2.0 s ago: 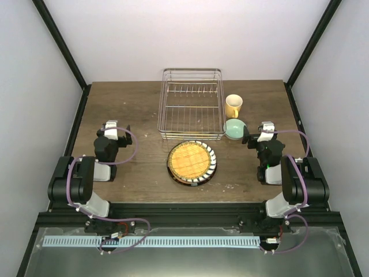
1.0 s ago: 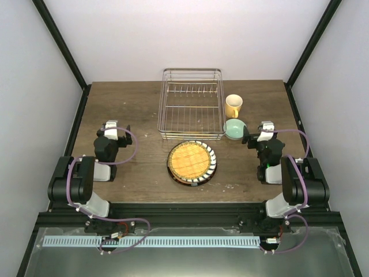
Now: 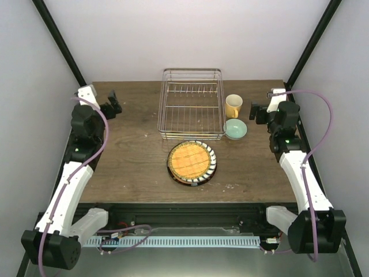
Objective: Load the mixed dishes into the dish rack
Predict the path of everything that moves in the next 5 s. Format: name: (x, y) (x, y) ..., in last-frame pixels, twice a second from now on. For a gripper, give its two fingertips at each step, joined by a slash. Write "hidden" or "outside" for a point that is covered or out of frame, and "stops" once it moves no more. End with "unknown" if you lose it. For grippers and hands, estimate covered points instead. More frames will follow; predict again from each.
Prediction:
yellow woven plate: (190, 160) (190, 160) (190, 160) (190, 160) (190, 160) (190, 160) (189, 161) (187, 162) (184, 164) (185, 162) (186, 154)
robot's left gripper: (90, 97)/(114, 91) (118, 103)/(132, 101) (142, 138)/(152, 135) (158, 151)/(167, 149) (163, 148)/(172, 146) (163, 148)/(172, 146) (163, 148)/(172, 146) (163, 148)/(172, 146) (161, 151)/(170, 149) (157, 157)/(165, 157) (157, 156)/(165, 155)
robot's right gripper: (252, 102)/(276, 102) (245, 112)/(265, 113) (215, 136)/(231, 137) (207, 147)/(218, 149) (207, 163)/(217, 164) (205, 151)/(215, 152) (204, 159)/(214, 160) (200, 163)/(203, 163) (202, 161)/(203, 161) (202, 158)/(203, 158) (204, 153)/(204, 153)

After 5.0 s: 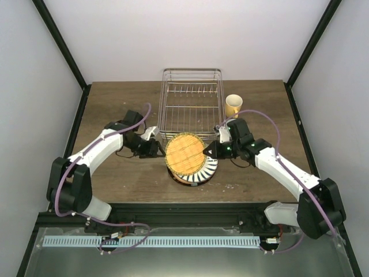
yellow woven plate: (186, 154) (184, 157) (183, 154) (183, 148) (183, 143) (185, 138) (187, 134) (189, 130) (198, 97) (214, 87) (218, 80)
robot's left gripper: (157, 156)/(165, 156) (160, 149)/(165, 148) (166, 151)/(170, 150) (170, 149)/(170, 149) (169, 141)/(169, 141) (170, 137)/(170, 137) (174, 135)/(175, 135) (172, 134)/(175, 135) (151, 126)/(159, 129) (145, 123)/(154, 125) (120, 106)/(137, 107)
robot's right gripper: (204, 152)/(204, 152) (203, 155)/(203, 155) (202, 152)/(203, 152) (202, 146)/(204, 146) (203, 136)/(210, 137) (200, 134)/(202, 135) (199, 134)/(200, 134) (201, 129)/(201, 129) (210, 97)/(211, 97) (222, 88)/(222, 88) (228, 74)/(228, 74)

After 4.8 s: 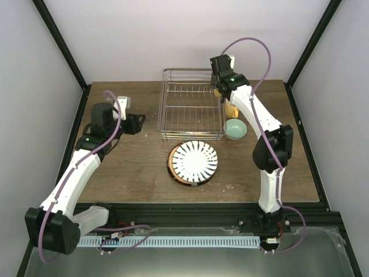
yellow woven plate: (219, 79) (217, 81) (216, 81) (215, 81) (213, 84) (213, 86) (213, 89) stops
robot's left gripper: (133, 115)/(145, 116) (113, 103)/(132, 104) (114, 103)/(132, 103) (115, 103)/(133, 103) (117, 104)/(135, 104) (121, 105)/(138, 106) (121, 105)/(139, 107) (123, 106)/(140, 108) (136, 120)/(151, 123) (159, 144)/(170, 147) (170, 155)/(179, 157)
robot's right gripper: (224, 78)/(225, 78) (226, 77)/(227, 77) (224, 79)/(224, 79) (221, 78)/(222, 78) (218, 85)/(219, 85) (218, 92)/(219, 92) (215, 95)/(223, 96) (216, 87)/(227, 88) (222, 94)/(234, 94) (212, 147)/(225, 148) (212, 155)/(220, 155)

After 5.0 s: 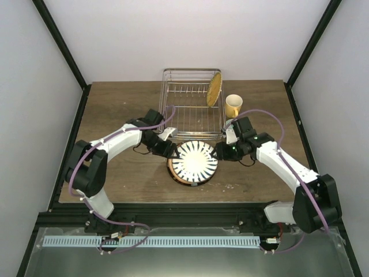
white plate with dark blue stripes: (195, 162) (196, 162) (195, 162) (198, 161) (200, 160) (200, 160) (199, 158) (197, 155) (195, 150) (195, 146) (195, 147)
robot's left gripper: (169, 155)/(179, 157) (169, 156)/(178, 159) (171, 157)/(180, 159) (172, 157)/(180, 160) (171, 151)/(180, 154) (178, 150)/(185, 153) (182, 148)/(186, 150) (182, 146)/(182, 147) (177, 142)/(178, 143) (178, 137)/(179, 138) (176, 135)/(177, 136)
robot's right gripper: (212, 155)/(220, 156) (213, 160)/(220, 161) (214, 160)/(218, 161) (216, 158)/(216, 158) (220, 153)/(221, 153) (221, 153)/(221, 153) (220, 151)/(220, 150) (218, 148)/(219, 148) (210, 143)/(214, 143) (203, 136)/(208, 135) (203, 135)/(204, 135)

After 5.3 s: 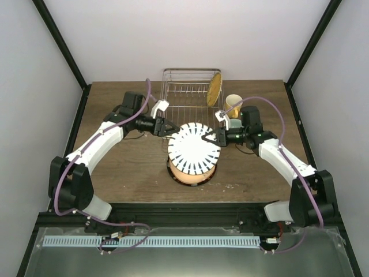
white plate with dark blue stripes: (194, 148) (195, 131) (196, 98) (199, 85) (204, 82) (203, 84) (203, 83) (202, 82) (202, 86) stops
robot's left gripper: (176, 128)/(179, 130) (159, 116)/(166, 119) (139, 99)/(150, 102) (136, 110)/(148, 112) (138, 111)/(150, 114) (139, 112)/(151, 115) (140, 112)/(151, 116) (140, 113)/(152, 116) (141, 113)/(152, 117) (142, 115)/(154, 118) (144, 116)/(155, 120)
robot's right gripper: (202, 138)/(203, 137) (204, 130)/(205, 130) (205, 88)/(206, 88) (206, 72)/(207, 71) (211, 69)/(212, 69) (208, 74)/(210, 73) (207, 72)/(209, 72) (205, 69)/(206, 69) (202, 80)/(203, 80) (205, 83)/(210, 84) (208, 79)/(219, 80)

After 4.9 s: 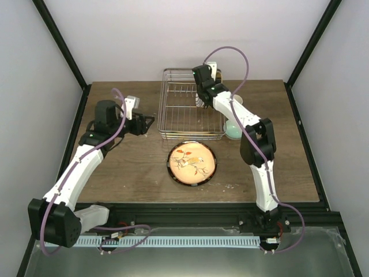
peach plate with bird pattern: (192, 163) (192, 163) (192, 163) (192, 163) (193, 163) (195, 164) (201, 166) (201, 168) (193, 165) stops
dark-rimmed plate: (191, 163) (191, 163) (191, 163) (191, 163) (191, 163) (192, 163) (193, 164) (197, 165) (200, 166) stops
robot's left gripper: (143, 115)/(154, 119) (148, 133)/(159, 136) (162, 150)/(171, 153) (166, 156)/(175, 159) (168, 157)/(178, 159) (173, 160)/(182, 163) (182, 164)/(182, 165) (181, 163)/(181, 163) (172, 159)/(172, 159) stops
robot's right gripper: (207, 81)/(218, 81) (215, 83)/(229, 82) (215, 147)/(224, 147) (211, 154)/(223, 154) (208, 155)/(223, 155) (208, 155)/(223, 154) (208, 153)/(223, 153) (212, 146)/(228, 147) (210, 150)/(225, 151) (208, 162)/(221, 162) (203, 161)/(213, 161)

